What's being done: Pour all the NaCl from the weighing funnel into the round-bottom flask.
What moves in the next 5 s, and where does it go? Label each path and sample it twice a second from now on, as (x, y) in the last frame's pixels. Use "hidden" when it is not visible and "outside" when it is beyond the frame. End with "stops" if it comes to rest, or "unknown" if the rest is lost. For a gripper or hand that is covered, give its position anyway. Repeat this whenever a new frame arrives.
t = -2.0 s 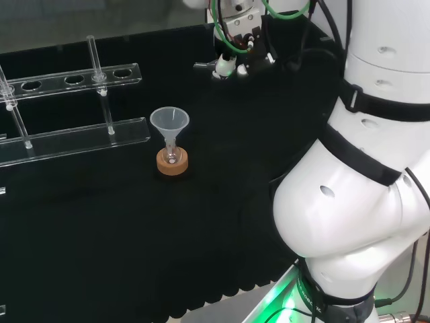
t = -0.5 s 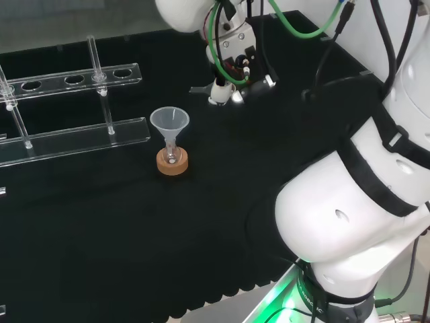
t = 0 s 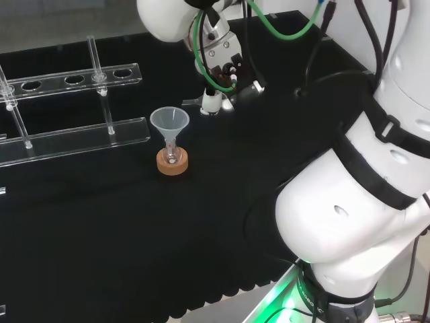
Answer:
clear glass weighing funnel: (200, 102) (196, 104) (192, 107) (185, 95) (182, 85) (193, 98) (191, 103) (185, 105) (182, 108) hidden hidden
robot's hand: (218, 111) (212, 111) (211, 111) (204, 106) (200, 86) (215, 101) (210, 104) (203, 104) (204, 103) (206, 100) (206, 100)

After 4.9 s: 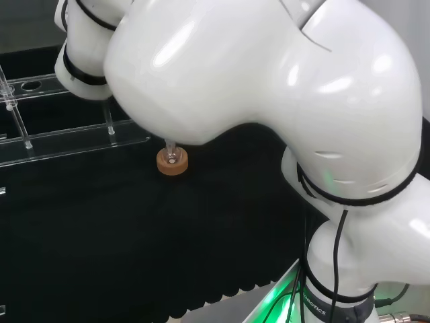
robot's hand: (206, 99) (206, 99) (205, 98) (201, 96) (199, 94) (198, 93) (197, 92) (192, 91) (193, 90) (194, 87) (195, 80)

